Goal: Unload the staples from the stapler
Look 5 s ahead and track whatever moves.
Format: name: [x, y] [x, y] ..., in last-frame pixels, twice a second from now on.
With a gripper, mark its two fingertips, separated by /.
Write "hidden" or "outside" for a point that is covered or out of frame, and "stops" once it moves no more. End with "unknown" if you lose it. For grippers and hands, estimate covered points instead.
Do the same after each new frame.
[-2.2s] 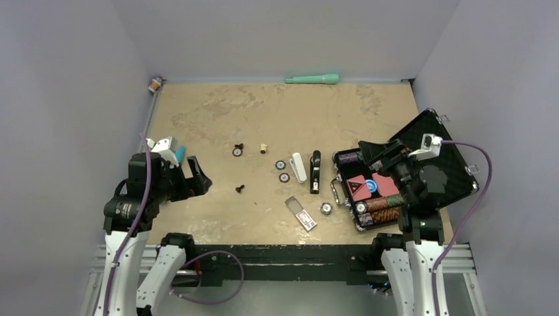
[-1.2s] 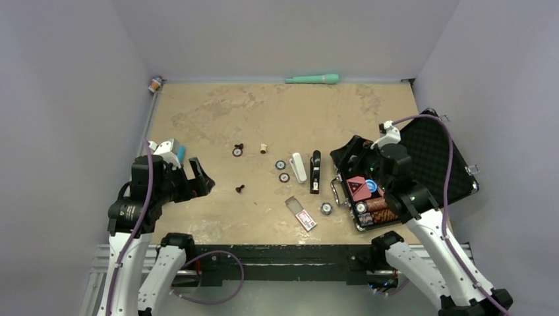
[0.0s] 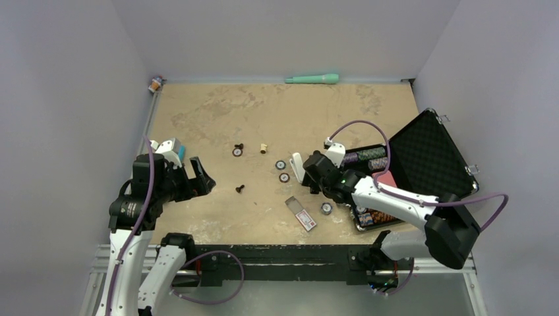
white stapler: [298, 167] [298, 167] [298, 167] [298, 167] hidden hidden hidden hidden [262, 171] [253, 187] [258, 193]
robot's left gripper: [189, 187]/[214, 182] [189, 187]/[214, 182] [189, 187]/[214, 182] [189, 187]/[214, 182] [190, 187]/[214, 182] [190, 187]/[214, 182] [190, 187]/[214, 182] [190, 187]/[214, 182] [192, 188]/[216, 183] [202, 187]/[224, 185] [231, 188]/[241, 187]
robot's right gripper: [308, 177]/[324, 180] [304, 169]/[320, 172] [289, 168]/[310, 167] [288, 169]/[307, 168] [291, 172]/[305, 171] [294, 174]/[304, 173] [296, 174]/[303, 174] [281, 169]/[289, 168] [262, 178]/[268, 176] [248, 201]/[252, 198] [254, 204]/[258, 202]

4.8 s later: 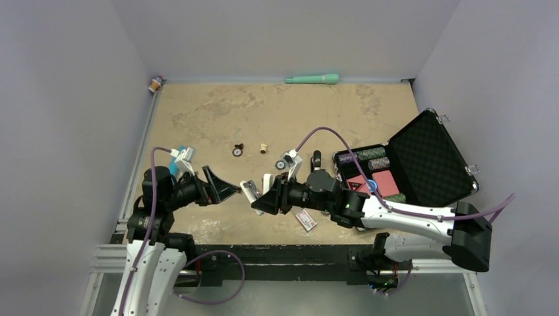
white stapler: [258, 192] [256, 192] [251, 190] [246, 189] [242, 188] [241, 188] [243, 191] [244, 194] [243, 193] [239, 196] [240, 199]
robot's left gripper: [224, 189]/[238, 187] [235, 182]/[241, 188] [238, 177]/[238, 188] [239, 179]/[239, 187] [238, 180]/[239, 186] [238, 181]/[239, 183] [237, 183]/[239, 184] [234, 182]/[237, 182] [233, 184]/[237, 182] [233, 189]/[239, 187] [232, 189]/[239, 188]
robot's right gripper: [253, 204]/[257, 201] [253, 202]/[256, 200] [243, 202]/[245, 200] [237, 202]/[239, 200] [236, 201]/[237, 199] [234, 201]/[236, 199] [232, 201]/[239, 196] [244, 200]/[256, 197] [265, 194]/[276, 192] [260, 194]/[265, 194] [256, 191]/[256, 191]

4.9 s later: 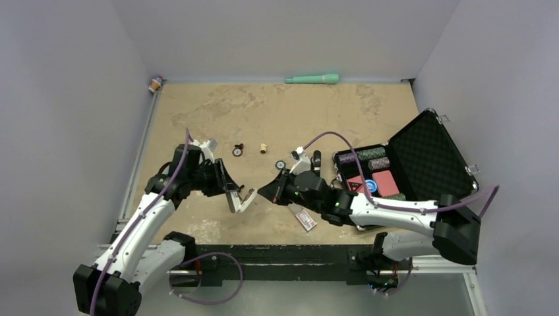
white stapler: [239, 199] [243, 197] [244, 195] [244, 196] [242, 198] [238, 201] [237, 196] [236, 190] [241, 187] [250, 184] [250, 181]
robot's left gripper: [232, 189]/[238, 188] [237, 186]/[243, 185] [239, 185]/[246, 184] [240, 186]/[247, 185] [238, 187]/[244, 187] [232, 191]/[240, 191] [233, 185]/[240, 185] [232, 181]/[239, 181] [237, 176]/[243, 177] [251, 174]/[254, 175] [251, 168]/[252, 170]
robot's right gripper: [259, 191]/[259, 191] [250, 187]/[250, 187] [257, 183]/[257, 183] [253, 186]/[253, 186] [251, 195]/[251, 195] [241, 213]/[241, 213] [247, 208]/[257, 209] [249, 210]/[263, 210] [245, 210]/[262, 208] [262, 201]/[270, 193] [250, 192]/[260, 182]

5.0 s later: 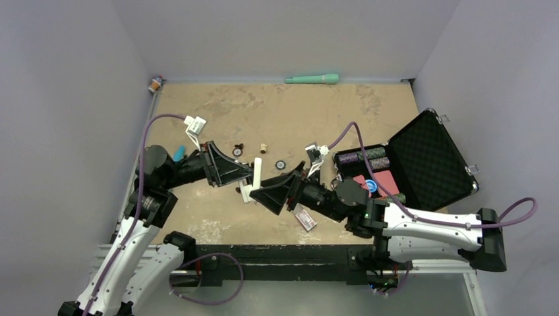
white stapler: [250, 181] [248, 181] [247, 181] [251, 183] [268, 165] [279, 152] hidden [286, 135] stops
robot's left gripper: [251, 168]/[252, 170] [250, 169]/[250, 171] [249, 169]/[249, 171] [225, 168]/[238, 172] [204, 180]/[225, 182] [200, 186]/[221, 189] stops
robot's right gripper: [251, 193]/[260, 183] [238, 192]/[248, 182] [239, 191]/[242, 188] [245, 195]/[250, 192] [260, 183]/[266, 182] [276, 155]/[282, 155] [281, 136]/[287, 137] [286, 137]/[292, 137] [283, 139]/[293, 139] [271, 137]/[294, 136] [286, 130]/[312, 132]

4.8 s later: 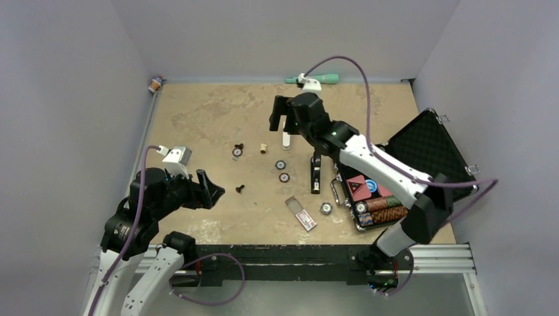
black stapler: [315, 172] [315, 172] [315, 172] [315, 172] [313, 172] [311, 173] [306, 173] [295, 172] [288, 176] [282, 176] [277, 169]
robot's right gripper: [273, 118]/[298, 119] [304, 149]/[329, 153] [306, 163]/[330, 168] [304, 175]/[328, 179] [305, 179]/[323, 182] [309, 180]/[317, 181] [306, 183]/[313, 183] [294, 177]/[300, 177] [288, 181]/[294, 181] [283, 178]/[288, 177] [283, 174]/[288, 173]

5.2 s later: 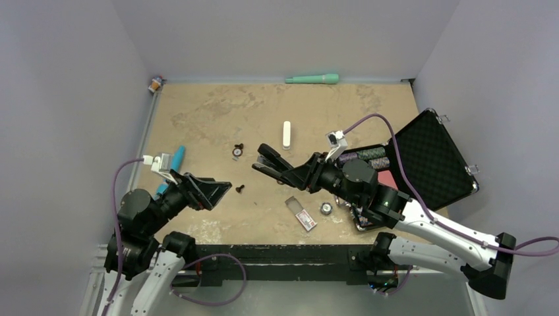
black stapler: [275, 166] [273, 159] [263, 154] [255, 155] [251, 155] [249, 155] [247, 155] [248, 156] [242, 171] [228, 200] [225, 204]
robot's left gripper: [215, 179]/[230, 182] [245, 167]/[244, 172] [247, 160]/[240, 168] [246, 159]/[239, 166] [245, 157]/[238, 164] [245, 156]/[239, 161] [245, 154]/[239, 159] [243, 152]/[239, 154] [245, 161]/[243, 164] [242, 173]/[245, 176] [238, 172]/[242, 174]
robot's right gripper: [284, 172]/[288, 171] [283, 166]/[287, 165] [275, 161]/[278, 160] [267, 162]/[270, 161] [260, 163]/[263, 163] [258, 163]/[261, 162] [257, 164]/[260, 163] [257, 163]/[260, 162] [257, 165]/[266, 164] [263, 171]/[274, 170] [255, 193]/[263, 185]

